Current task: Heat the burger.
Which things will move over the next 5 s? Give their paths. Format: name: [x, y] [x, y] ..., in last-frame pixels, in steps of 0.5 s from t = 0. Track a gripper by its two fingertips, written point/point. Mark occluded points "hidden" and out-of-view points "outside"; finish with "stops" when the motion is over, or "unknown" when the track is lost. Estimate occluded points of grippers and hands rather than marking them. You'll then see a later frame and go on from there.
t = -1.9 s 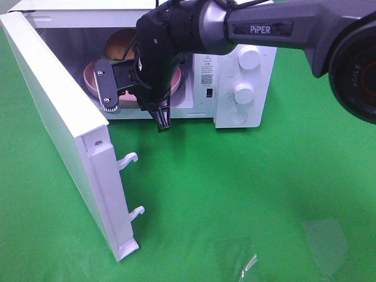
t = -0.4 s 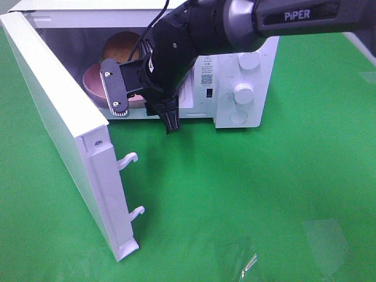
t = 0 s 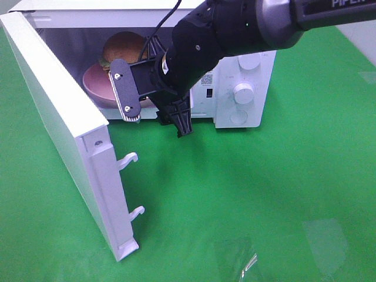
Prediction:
right gripper: [154, 113]/[149, 80] [167, 122]/[163, 88] [187, 137]/[185, 102] [205, 137]/[209, 103] [249, 164]/[260, 141] [293, 203]/[302, 179] [354, 209]/[365, 203] outside outside outside outside

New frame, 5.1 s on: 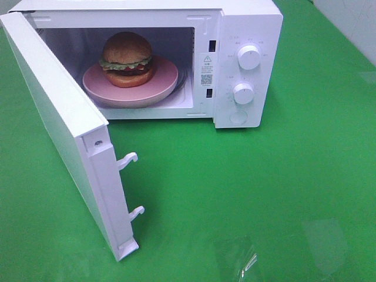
white microwave door: [68, 129] [68, 129] [68, 129] [68, 129] [68, 129] [68, 129] [68, 129] [68, 129] [68, 129] [75, 126] [91, 115]
left gripper: outside outside outside outside outside outside outside outside outside [24, 93]/[22, 128] [72, 92]/[72, 125]

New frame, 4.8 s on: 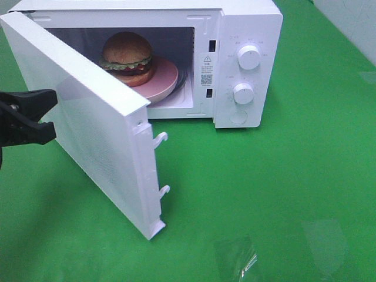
white microwave door: [86, 121] [98, 106] [110, 90] [120, 77] [120, 74] stops
left gripper: [56, 96]/[55, 130] [95, 86]/[99, 116] [133, 76]/[143, 102] [168, 68]/[183, 90] [186, 67]/[202, 87] [197, 65]/[218, 86] [203, 63]/[231, 85] [222, 96]/[226, 118] [134, 143]/[127, 176] [41, 100]/[41, 142] outside

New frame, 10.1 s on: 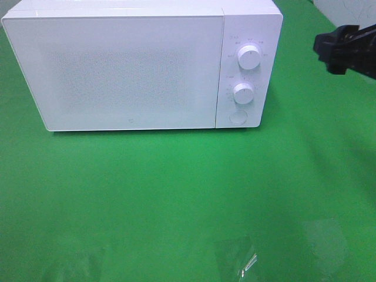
right gripper: [314, 47]/[318, 38] [251, 75]/[258, 54] [228, 83]/[258, 83] [235, 88]/[263, 89] [237, 91]/[264, 91] [229, 90]/[261, 91] [221, 90]/[258, 90] [225, 90]/[257, 92] [229, 90]/[255, 94] [233, 90]/[253, 96] [240, 85]/[244, 103]

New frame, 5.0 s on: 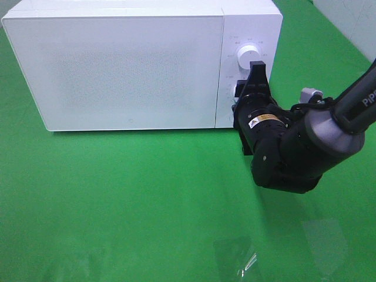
right gripper: [240, 85]/[244, 103] [242, 84]/[243, 103] [242, 84]/[243, 103] [240, 84]/[244, 104] [239, 94]/[246, 107] [239, 112]/[248, 110] [239, 129]/[250, 113] [268, 155]/[273, 137] [330, 181]/[323, 165] outside outside

